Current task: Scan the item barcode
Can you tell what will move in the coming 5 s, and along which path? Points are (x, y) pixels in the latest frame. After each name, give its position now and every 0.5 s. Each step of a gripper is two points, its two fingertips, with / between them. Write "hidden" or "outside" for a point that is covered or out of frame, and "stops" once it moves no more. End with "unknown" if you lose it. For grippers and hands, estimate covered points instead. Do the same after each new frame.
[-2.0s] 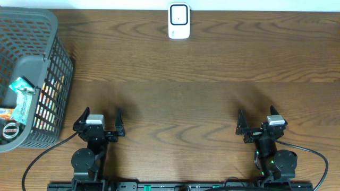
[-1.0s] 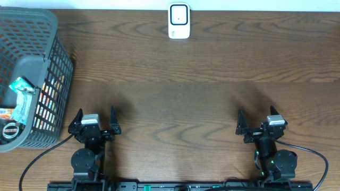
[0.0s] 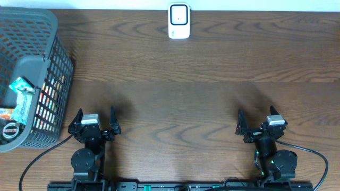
robot's left gripper: (83, 110)/(112, 108) (83, 110)/(111, 107) (83, 110)/(111, 107) (83, 110)/(111, 107) (109, 108)/(132, 113) (108, 100)/(129, 112) (81, 62)/(113, 65) (58, 41)/(89, 29) outside outside outside/(20, 84)

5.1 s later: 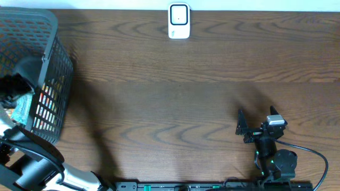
light teal wipes packet: (22, 106) (22, 106) (22, 106) (20, 105) (15, 97) (20, 105) (20, 105) (20, 105) (19, 102) (14, 82) (9, 61)
small teal tissue pack: (21, 86) (21, 86) (21, 86) (19, 84) (19, 84) (17, 83) (17, 83) (17, 81) (19, 75) (19, 71) (19, 67)
robot's left gripper: outside/(25, 89) (4, 104)/(30, 93) (15, 113)/(34, 105) (17, 108)/(20, 106) outside outside (12, 115)/(26, 90) (24, 118)/(34, 94) (22, 114)/(32, 92) (25, 98)/(25, 96) (9, 69)/(9, 66)

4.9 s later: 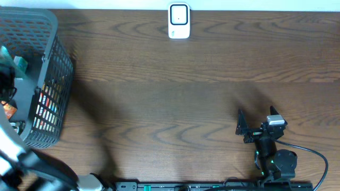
light teal wipes packet: (9, 63) (28, 52) (113, 38) (181, 52) (201, 72) (203, 75) stops
robot's left gripper: (12, 74)/(12, 71) (18, 58)/(17, 56) (123, 48)/(125, 46) (178, 59)/(180, 58) (197, 75)/(206, 70) (190, 53)/(203, 48) (125, 40)/(139, 35) (8, 76)/(33, 56) outside/(3, 79) outside/(15, 87) (13, 109)/(32, 92)

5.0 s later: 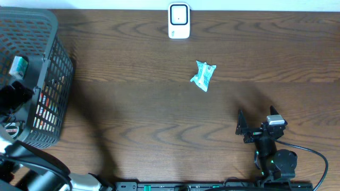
colourful snack bag: (48, 104) (48, 104) (48, 105) (48, 105) (48, 105) (47, 105) (46, 104) (40, 102) (20, 90) (5, 52) (85, 27)
small teal tissue pack: (19, 67) (19, 67) (19, 67) (19, 67) (19, 67) (19, 67) (19, 68) (19, 68) hidden (32, 72) hidden
robot's left gripper: (13, 109)/(32, 92) (33, 111)/(49, 96) (35, 118)/(50, 104) (39, 119)/(45, 113) (23, 110)/(38, 93) (31, 115)/(48, 101) (39, 120)/(58, 109) (39, 115)/(42, 113) (28, 106)/(28, 106) outside (83, 25)/(84, 25)

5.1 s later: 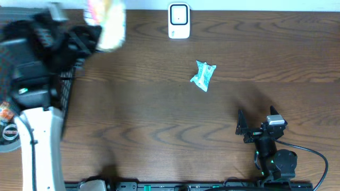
colourful snack bag: (105, 22) (159, 40) (172, 68) (184, 73) stops
robot's left gripper: (104, 31)/(104, 30) (153, 54)/(153, 54) (168, 75)/(169, 74) (183, 83)/(195, 78) (168, 50)/(189, 47) (18, 49)/(48, 28) outside outside/(6, 101) outside/(18, 106) outside/(18, 108) (3, 118)/(15, 115)

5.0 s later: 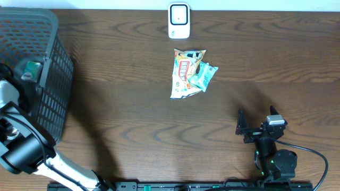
small teal tissue pack: (32, 72) (32, 72) (32, 72) (32, 72) (32, 72) (32, 72) (31, 72) (31, 72) (31, 72) (37, 70) (45, 68)
small orange pack: hidden hidden (6, 111) (6, 111) hidden hidden (7, 110) (7, 110) hidden hidden (59, 24)
grey plastic basket: (32, 78) (32, 78) (32, 78) (32, 78) (32, 78) (32, 78) (31, 79) (31, 79) (31, 79) (34, 77) (39, 74)
robot's left gripper: (3, 118)/(15, 115) outside outside outside/(9, 101) outside/(15, 109) outside/(7, 116) outside/(8, 109) (5, 113)/(7, 112) outside (8, 54)/(9, 53) (79, 31)/(80, 30)

